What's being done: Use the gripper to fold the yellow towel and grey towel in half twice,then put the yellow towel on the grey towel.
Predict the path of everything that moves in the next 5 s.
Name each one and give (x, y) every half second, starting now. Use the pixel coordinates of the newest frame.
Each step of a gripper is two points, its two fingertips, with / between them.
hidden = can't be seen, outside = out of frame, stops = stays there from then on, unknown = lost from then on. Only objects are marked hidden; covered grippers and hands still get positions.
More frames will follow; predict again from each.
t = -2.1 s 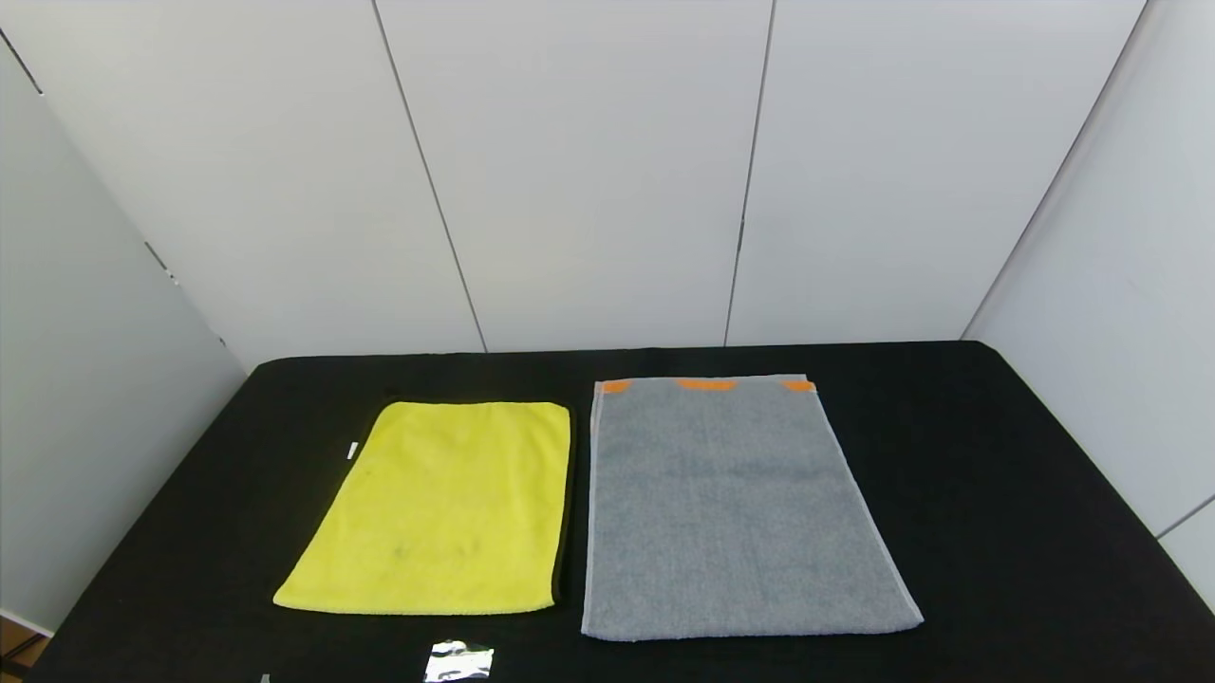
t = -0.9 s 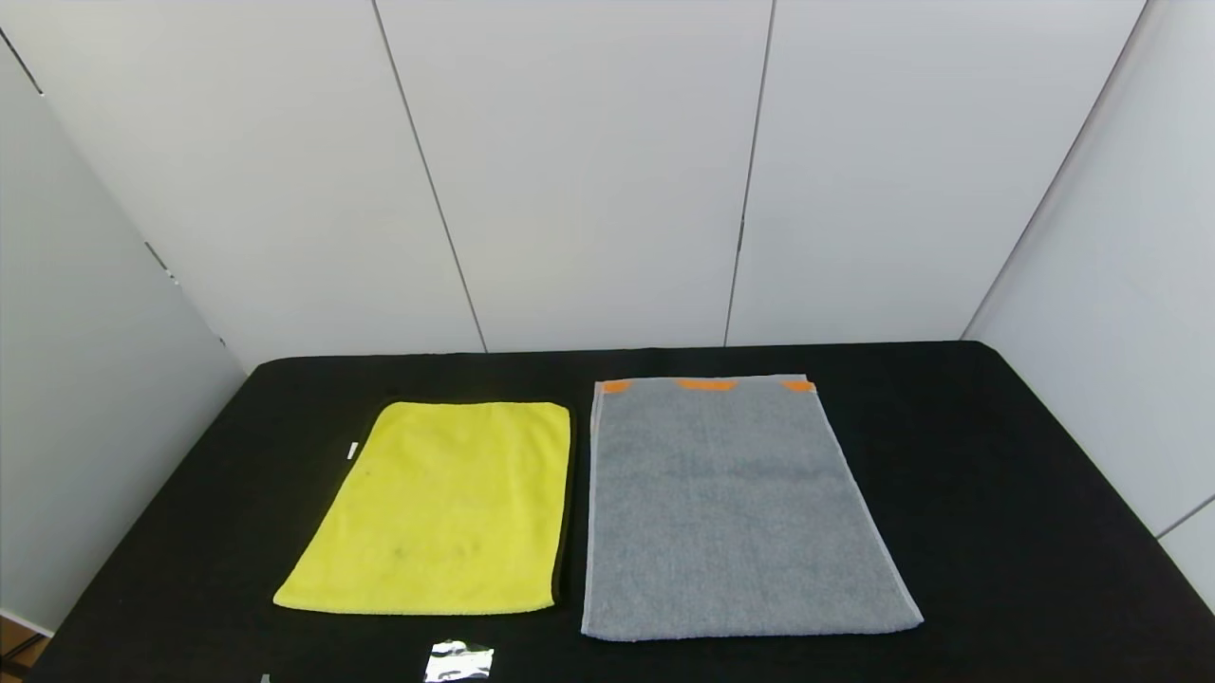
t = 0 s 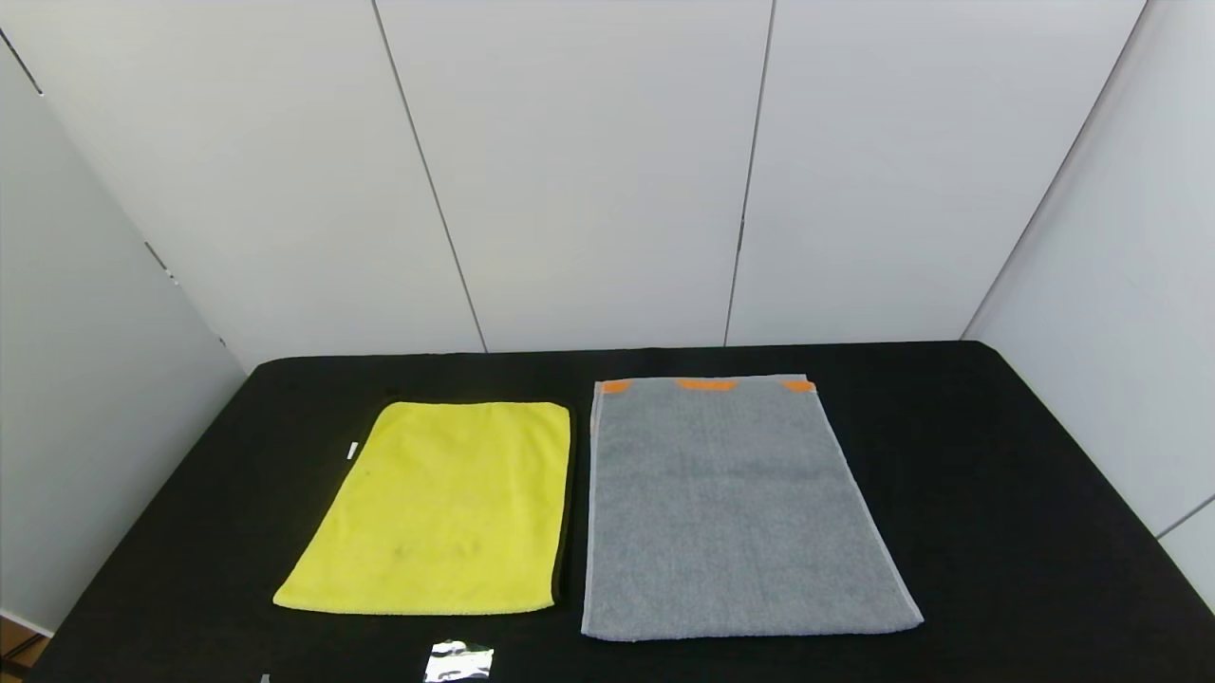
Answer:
robot's left gripper: outside outside outside outside outside outside (111, 583)/(221, 673) (289, 517)/(376, 613) (378, 501)/(452, 602) (501, 534)/(553, 659) (520, 552)/outside
robot's right gripper: outside outside outside outside outside outside outside (1146, 567)/outside (1102, 583)/(1176, 529) (1068, 608)/(1126, 543) (1053, 633)/(1097, 554)

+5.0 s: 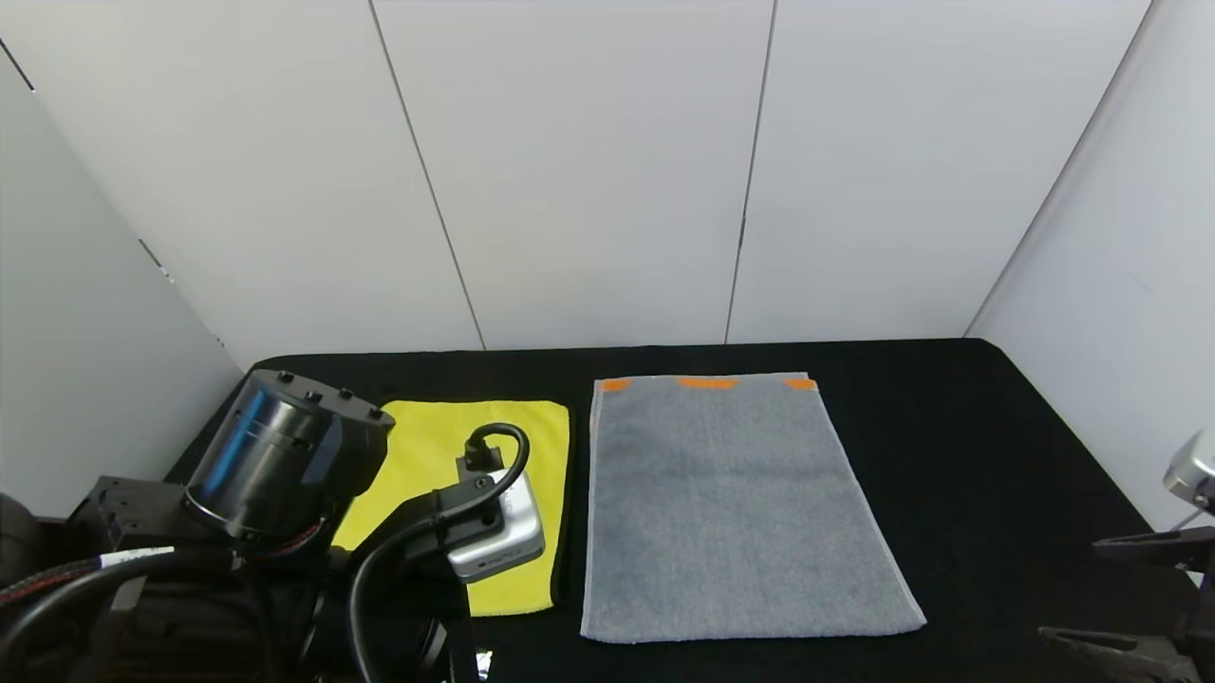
robot's left gripper: (520, 552)/outside (527, 551)/outside (563, 578)/outside (565, 584)/outside (572, 587)/outside (578, 585)/outside (577, 588)/outside (575, 580)/(611, 681) (580, 581)/(616, 680) (582, 578)/(619, 675) (582, 576)/(619, 670)
robot's right gripper: (1053, 633)/(1097, 554) (1046, 632)/(1089, 553) (1013, 643)/(1053, 565) (992, 642)/(1034, 566) (971, 645)/(1013, 569) (953, 642)/(997, 568) (935, 646)/(982, 575) (919, 652)/(967, 582) stops

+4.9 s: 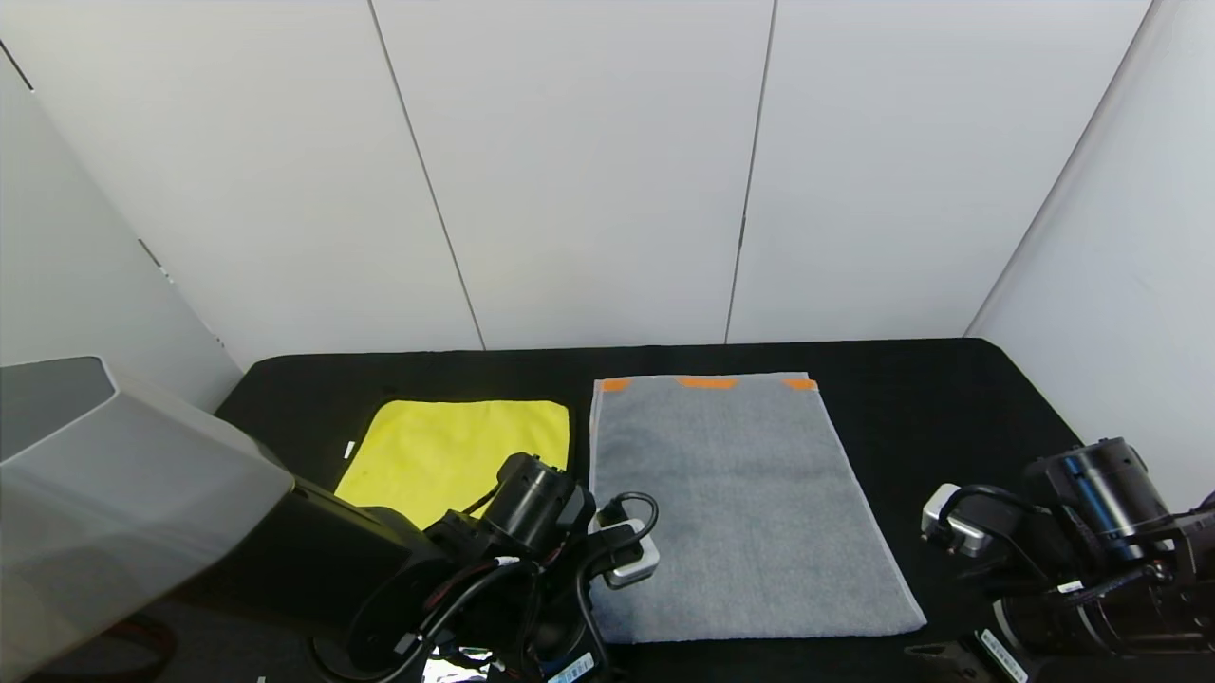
robot's left gripper: (582, 576)/(619, 672) (584, 584)/(613, 658) (597, 616)/(599, 622) (595, 614)/(597, 620) (596, 616)/(598, 622) (595, 617)/(597, 623) (594, 616)/(597, 622) (594, 616)/(596, 622) (594, 616)/(596, 622) (596, 612)/(599, 618) (597, 587)/(600, 592)
robot's right gripper: (915, 653)/(963, 584) (914, 653)/(963, 585) (914, 654)/(962, 586) (912, 653)/(960, 585) (896, 650)/(944, 582) (889, 650)/(936, 583) (880, 654)/(927, 587) (887, 640)/(913, 604) (898, 625)/(902, 620) (896, 615)/(900, 611) (891, 583)/(895, 580)

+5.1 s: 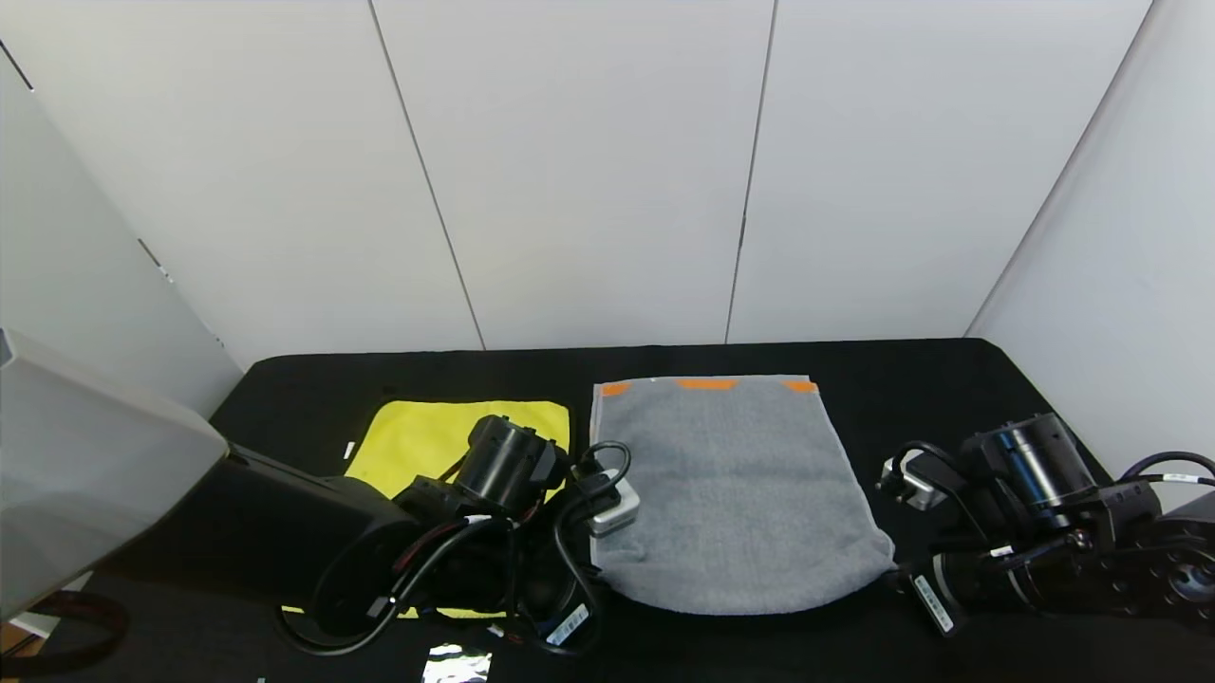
grey towel: (729, 497) (728, 478) (727, 459) (725, 445) (722, 440) (719, 436) stops
robot's left gripper: (598, 581)/(601, 586) (609, 521)/(613, 525) (606, 477)/(610, 480) (611, 452)/(615, 454) (615, 436)/(619, 438) (605, 412)/(609, 413) (604, 405)/(608, 406) (605, 397)/(608, 398) (605, 399)/(610, 400) (588, 393)/(626, 404) (572, 383)/(624, 396)
robot's right gripper: (890, 579)/(895, 576) (884, 531)/(888, 529) (885, 480)/(889, 479) (868, 451)/(872, 450) (843, 430)/(847, 429) (835, 408)/(839, 407) (825, 402)/(829, 402) (819, 393)/(824, 393) (815, 392)/(820, 391) (797, 392)/(836, 390) (789, 391)/(841, 389)

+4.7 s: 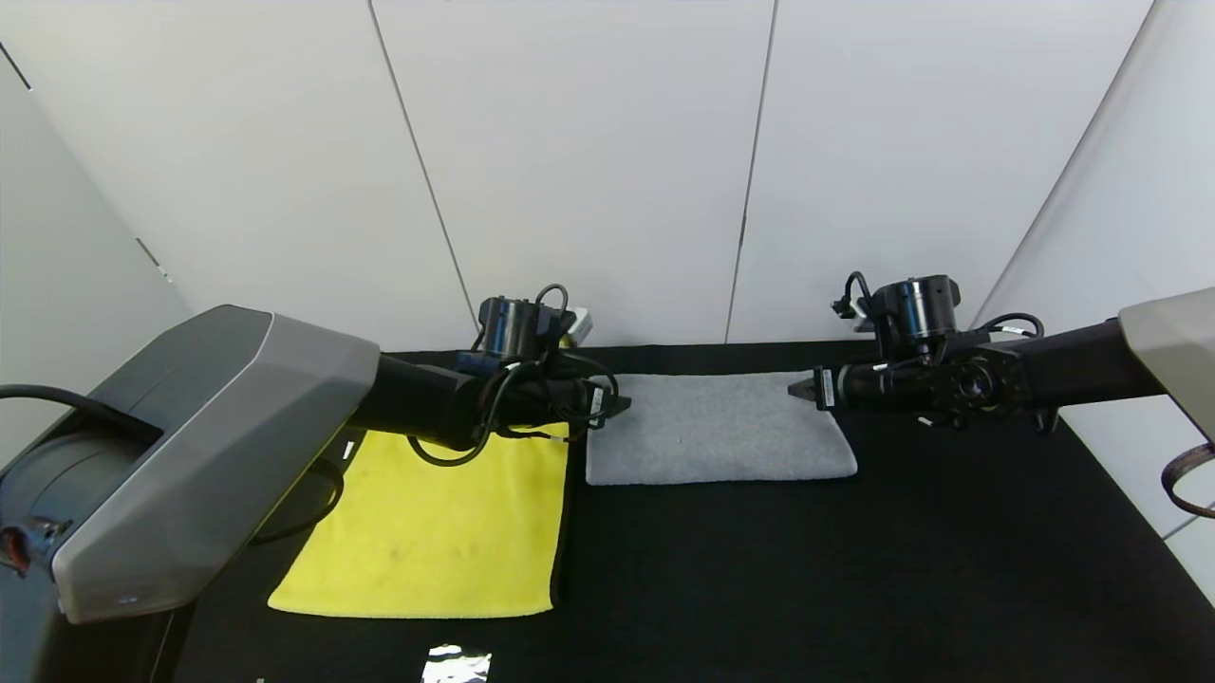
robot's left gripper: (579, 389)/(626, 401) (566, 393)/(622, 407) (546, 411)/(607, 426) (533, 406)/(599, 422) (519, 402)/(587, 418) stops
robot's right gripper: (793, 391)/(839, 389) (789, 401)/(845, 398) (793, 405)/(856, 406) (798, 415)/(867, 418) (794, 428)/(867, 430) (792, 436)/(868, 444) (793, 451)/(869, 463) (788, 457)/(864, 473) (775, 460)/(849, 476) (788, 464)/(832, 473) (805, 466)/(814, 468)

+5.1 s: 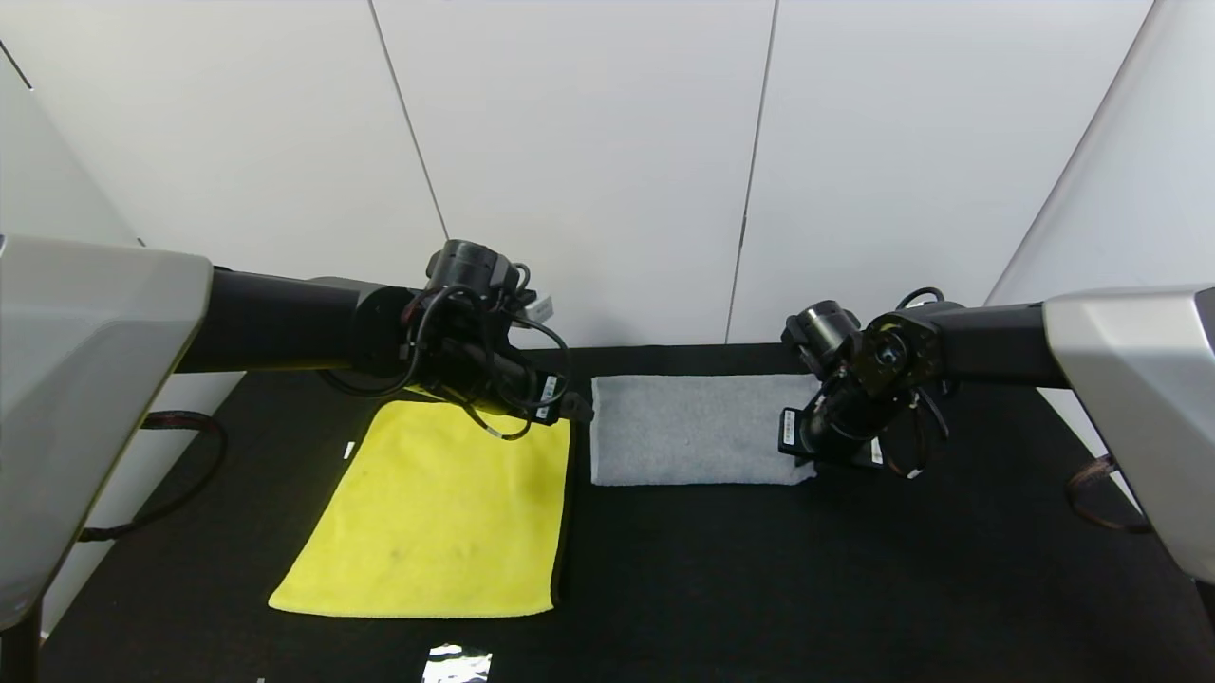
grey towel: (708, 431) (720, 435) (733, 438) (725, 439) (717, 440) (700, 444) (690, 444) (685, 443) (681, 443) stops
robot's left gripper: (518, 400)/(586, 416) (517, 399)/(585, 415) (506, 391)/(575, 405) (497, 383)/(566, 396) (485, 376)/(554, 388) stops
robot's right gripper: (805, 465)/(814, 467) (828, 460)/(838, 461) (852, 447)/(862, 447) (841, 434)/(851, 434) (793, 419)/(803, 419) (740, 425)/(749, 423) (701, 426)/(710, 425) (679, 443)/(689, 441) (656, 460)/(686, 452) (639, 460)/(698, 445) (645, 443)/(716, 429)

